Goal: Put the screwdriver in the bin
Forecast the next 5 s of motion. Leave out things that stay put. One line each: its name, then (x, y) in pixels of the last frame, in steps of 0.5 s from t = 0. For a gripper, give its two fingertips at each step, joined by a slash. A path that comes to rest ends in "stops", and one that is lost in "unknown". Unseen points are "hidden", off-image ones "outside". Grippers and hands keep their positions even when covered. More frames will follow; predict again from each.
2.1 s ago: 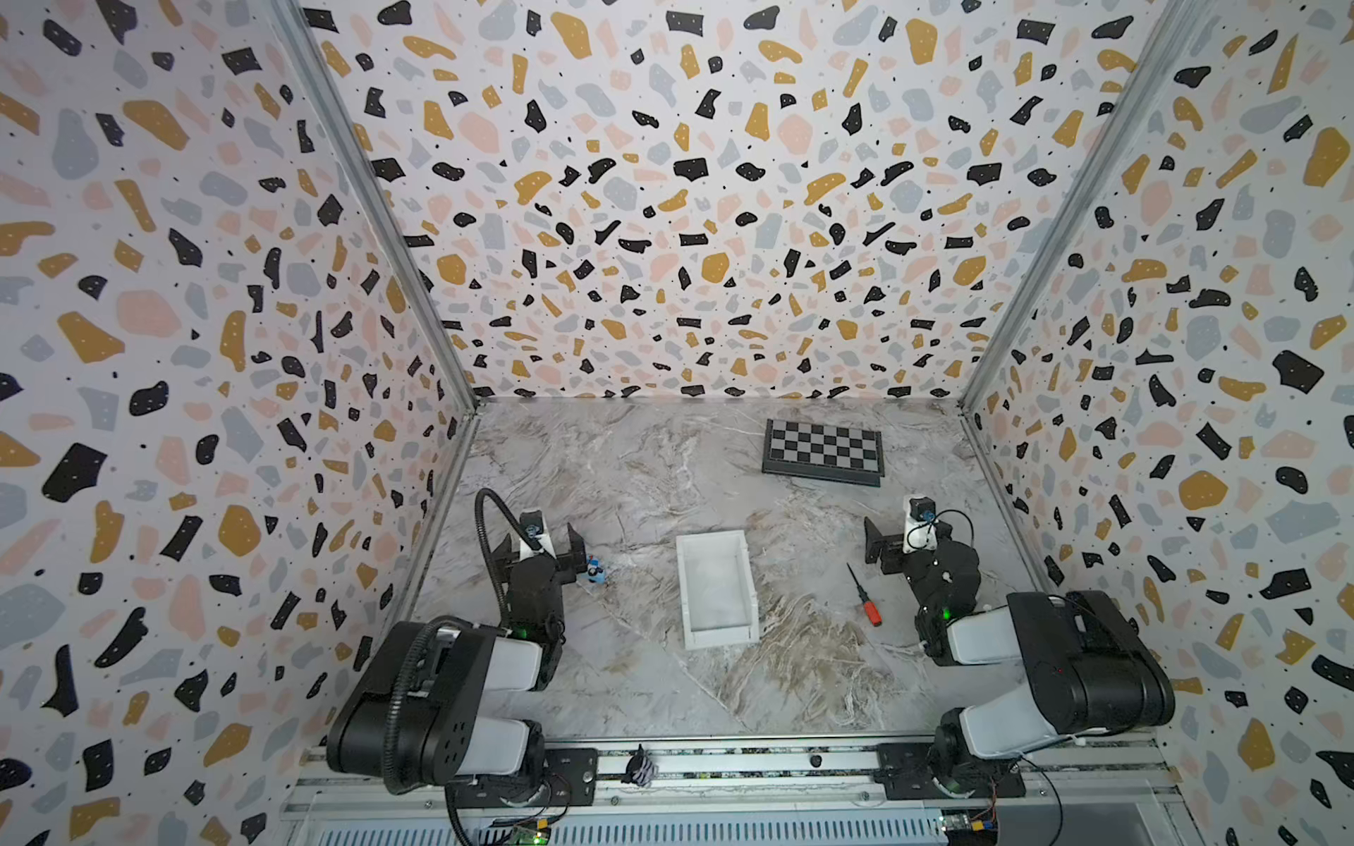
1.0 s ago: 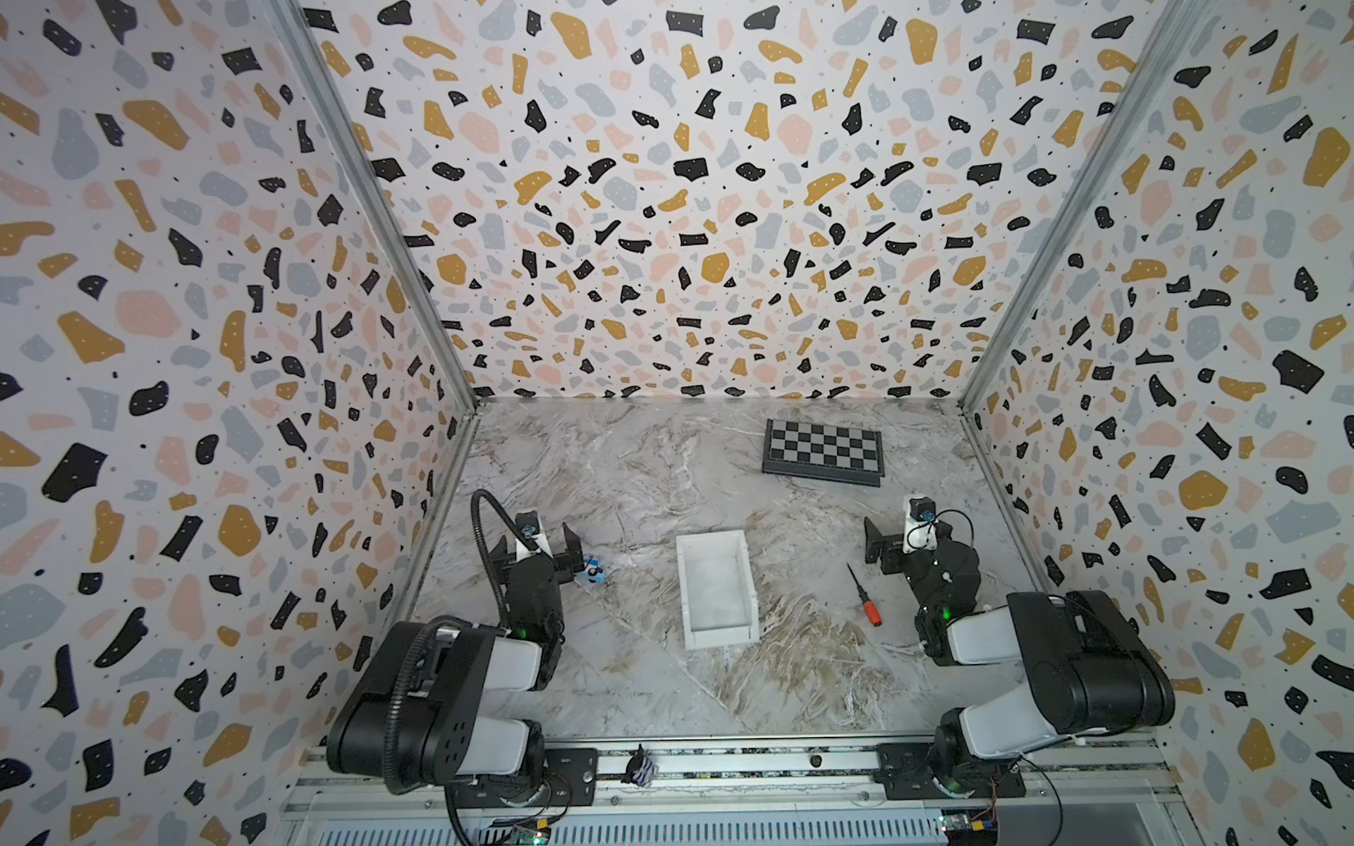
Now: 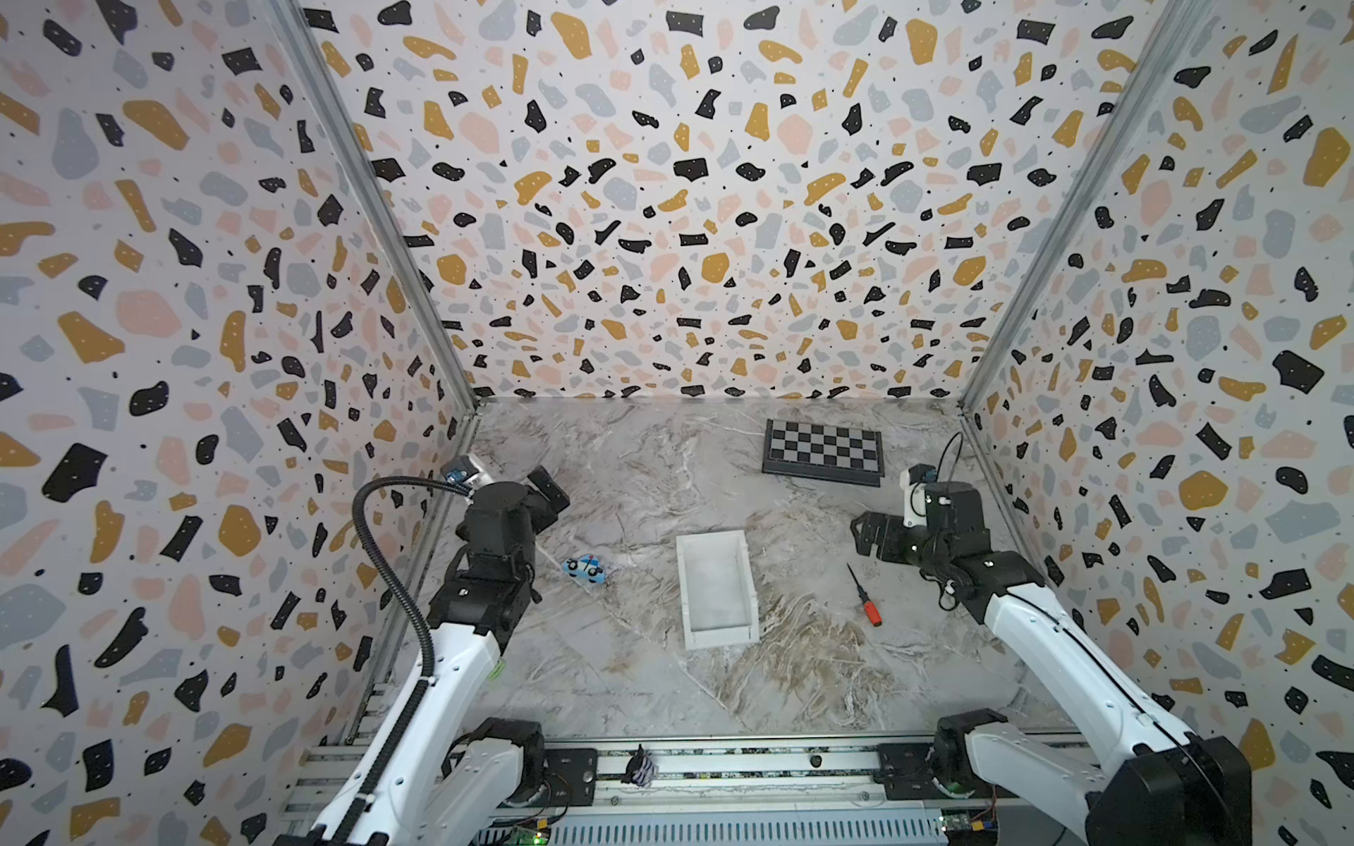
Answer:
orange-handled screwdriver: (865, 596) (865, 596) (865, 596) (865, 596) (866, 596) (870, 594) (869, 589) (810, 574) (713, 558) hidden hidden
right gripper: (853, 520)/(903, 520) (852, 594)/(891, 589) (858, 609)/(889, 603) (859, 613)/(887, 607) (861, 613)/(882, 609) (863, 613)/(878, 611) (863, 608)/(877, 605) (806, 594)/(821, 590) (713, 580)/(728, 573) (707, 593)/(722, 587) (704, 601)/(719, 596)

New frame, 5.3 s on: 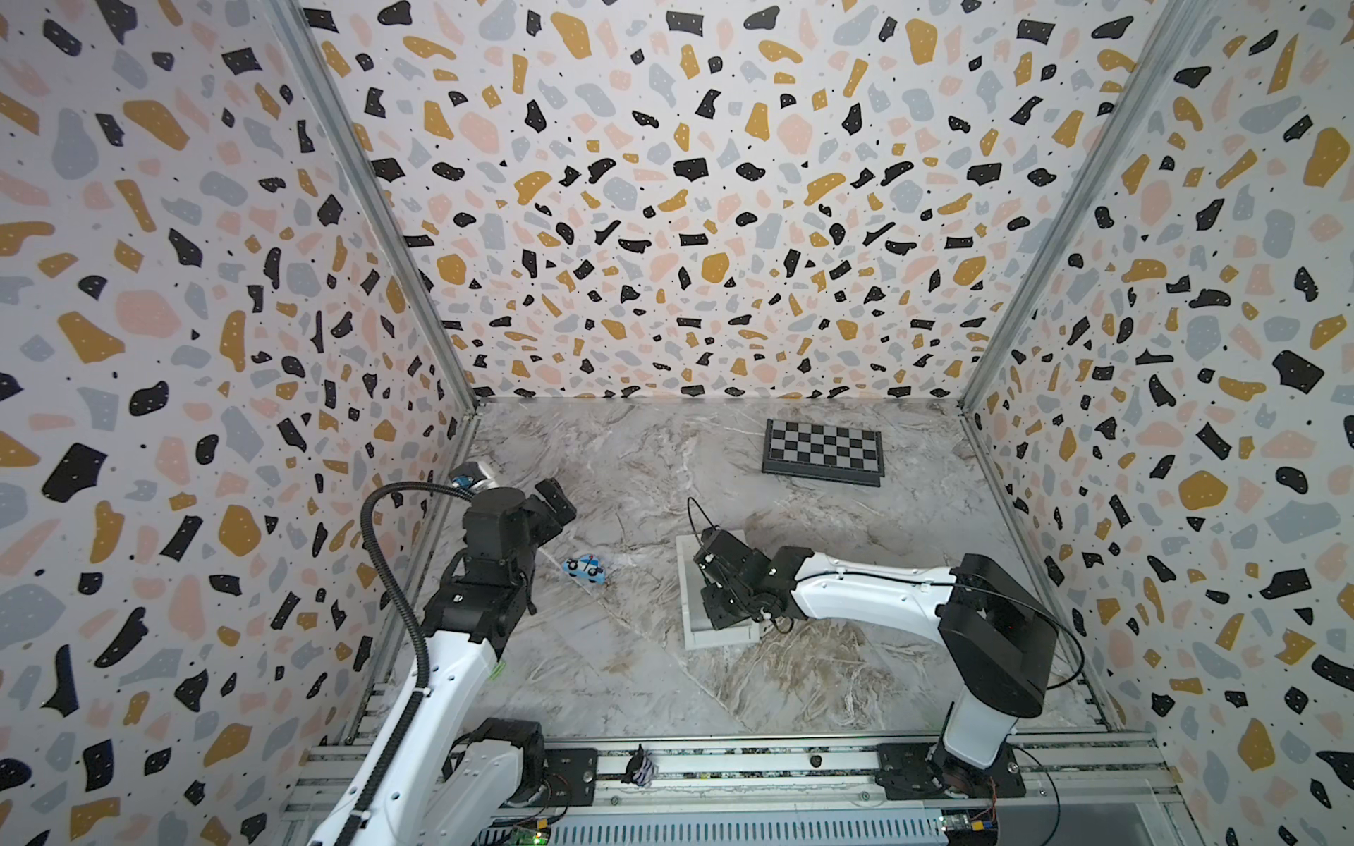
left gripper: (497, 501)/(546, 478) (496, 500)/(546, 478) (495, 499)/(546, 478) (490, 496)/(544, 476) (477, 500)/(539, 481) (471, 508)/(541, 492) (473, 530)/(541, 512) (476, 556)/(539, 533) (494, 542)/(554, 526) stops
right gripper: (702, 607)/(717, 603) (709, 589)/(732, 583) (727, 562)/(758, 554) (818, 522)/(856, 521) (863, 497)/(915, 500) (888, 491)/(946, 499) (882, 508)/(944, 516) (867, 531)/(933, 537) (866, 522)/(931, 528) stops

